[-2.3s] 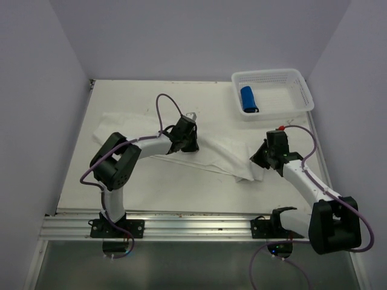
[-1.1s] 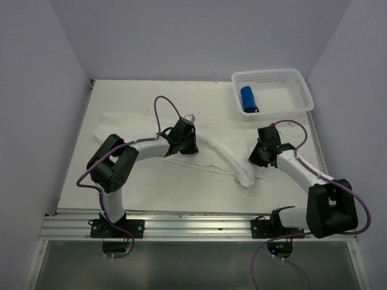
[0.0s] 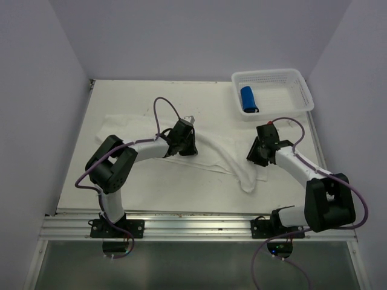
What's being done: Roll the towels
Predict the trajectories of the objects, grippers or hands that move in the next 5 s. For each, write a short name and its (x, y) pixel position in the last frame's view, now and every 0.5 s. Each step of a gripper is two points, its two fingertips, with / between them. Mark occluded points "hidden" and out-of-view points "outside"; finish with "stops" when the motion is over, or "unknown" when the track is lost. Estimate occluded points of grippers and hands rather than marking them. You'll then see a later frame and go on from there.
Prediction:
robot's left gripper: (197, 153)/(197, 153) (197, 153)/(197, 153) (197, 153)/(197, 153) (197, 153)/(197, 153) (197, 154)/(197, 154) (196, 154)/(196, 154) (191, 157)/(191, 157) (190, 147)/(190, 147) (216, 146)/(217, 146) (231, 167)/(238, 171) (247, 178)/(253, 185)
robot's right gripper: (249, 159)/(254, 162) (250, 160)/(251, 160) (251, 148)/(251, 148) (257, 141)/(257, 141) (257, 143)/(269, 146) (261, 150)/(265, 151) (257, 163)/(260, 164) (241, 171)/(244, 172) (239, 167)/(248, 169) (266, 163)/(274, 171) (266, 163)/(273, 170)

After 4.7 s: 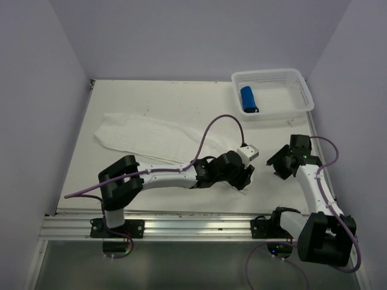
robot's left gripper: (241, 174)/(249, 181) (248, 181)/(251, 185) (242, 183)/(248, 190) (244, 186)/(245, 187) (243, 185)/(243, 185) (246, 174)/(246, 174) (242, 161)/(242, 161) (236, 154)/(236, 154) (233, 150)/(233, 150) (237, 146)/(237, 146) (237, 145)/(237, 145)
robot's right gripper: (267, 164)/(274, 172) (266, 162)/(272, 170) (266, 162)/(272, 170) (265, 163)/(272, 170) (265, 163)/(271, 171) (267, 162)/(271, 167) (262, 161)/(264, 163) (252, 157)/(254, 159) (242, 163)/(242, 163) (237, 163)/(237, 163) (239, 162)/(239, 162)

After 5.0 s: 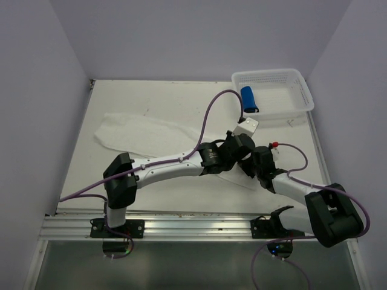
robot's left gripper: (237, 145)/(237, 145) (238, 144)/(238, 144) (238, 149)/(238, 149) (242, 152)/(242, 152) (246, 158)/(246, 158) (258, 168)/(258, 168) (252, 177)/(258, 182) (245, 171)/(258, 185) (182, 130)/(201, 135) (146, 134)/(164, 131) (138, 131)/(156, 126)
robot's right gripper: (239, 163)/(239, 163) (244, 155)/(244, 155) (250, 153)/(250, 153) (255, 151)/(256, 151) (257, 152)/(258, 154) (264, 148)/(265, 150) (266, 153)/(267, 155) (271, 150)/(273, 154) (261, 163)/(268, 170) (253, 176)/(261, 182) (253, 182)/(260, 188)

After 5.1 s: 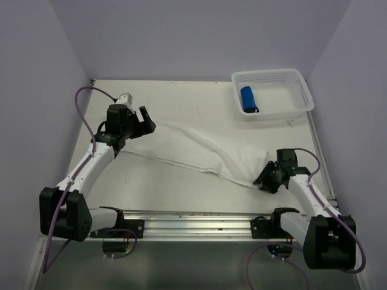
white towel: (181, 147) (181, 147) (190, 147) (209, 154) (209, 155) (209, 155) (209, 155) (203, 154) (188, 151) stops
robot's left gripper: (137, 130)/(154, 125) (131, 128)/(149, 123) (132, 128)/(150, 123) (135, 131)/(152, 127) (137, 131)/(154, 127) (155, 141)/(158, 140) (161, 149)/(161, 149) (146, 140)/(146, 140) (121, 134)/(121, 134) (116, 127)/(116, 127) (123, 110)/(123, 110)
robot's right gripper: (254, 183)/(260, 188) (255, 183)/(256, 184) (274, 170)/(274, 170) (299, 165)/(299, 165) (287, 170)/(297, 180) (284, 167)/(292, 175) (281, 164)/(288, 172) (279, 159)/(286, 166) (276, 158)/(283, 166) (260, 180)/(268, 186) (263, 186)/(272, 194)

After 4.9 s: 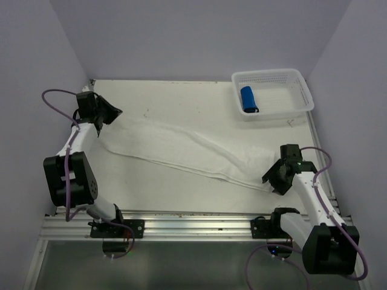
white towel: (187, 150) (187, 150) (187, 150) (187, 150) (187, 150) (189, 150) (206, 152) (212, 154) (206, 154) (200, 151) (194, 149)
robot's left gripper: (121, 112)/(121, 112) (127, 107)/(127, 107) (130, 106)/(130, 106) (130, 105)/(130, 105) (129, 104)/(129, 104) (129, 105)/(129, 105) (134, 105)/(134, 105) (153, 115)/(153, 115) (139, 119)/(139, 119) (138, 124)/(138, 124) (136, 131)/(136, 131)
robot's right gripper: (264, 182)/(273, 190) (262, 188)/(271, 196) (264, 181)/(272, 188) (264, 185)/(271, 192) (265, 187)/(268, 189) (270, 181)/(272, 183) (295, 168)/(297, 170) (305, 160)/(307, 162) (284, 146)/(286, 148) (261, 133)/(263, 134) (235, 120)/(237, 121)

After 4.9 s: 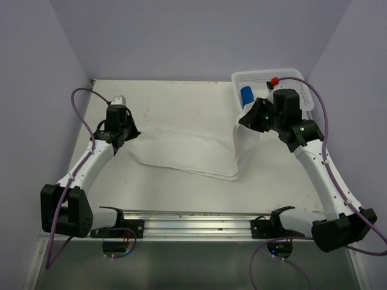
white towel: (195, 149) (188, 148) (182, 147) (178, 147) (175, 147) stops
robot's left gripper: (137, 131)/(137, 131) (125, 128)/(125, 128) (123, 131)/(123, 131) (119, 130)/(119, 130) (117, 129)/(117, 129) (115, 128)/(115, 128) (113, 127)/(113, 127) (134, 129)/(134, 129) (133, 126)/(141, 124) (139, 123)/(143, 122) (136, 124)/(136, 124)
robot's right gripper: (240, 121)/(242, 121) (205, 118)/(207, 118) (172, 114)/(174, 114) (155, 121)/(157, 121) (148, 127)/(150, 127) (139, 139)/(144, 139) (140, 133)/(151, 133) (205, 123)/(211, 124) (211, 132)/(219, 133) (216, 131)/(223, 133) (212, 133)/(220, 135)

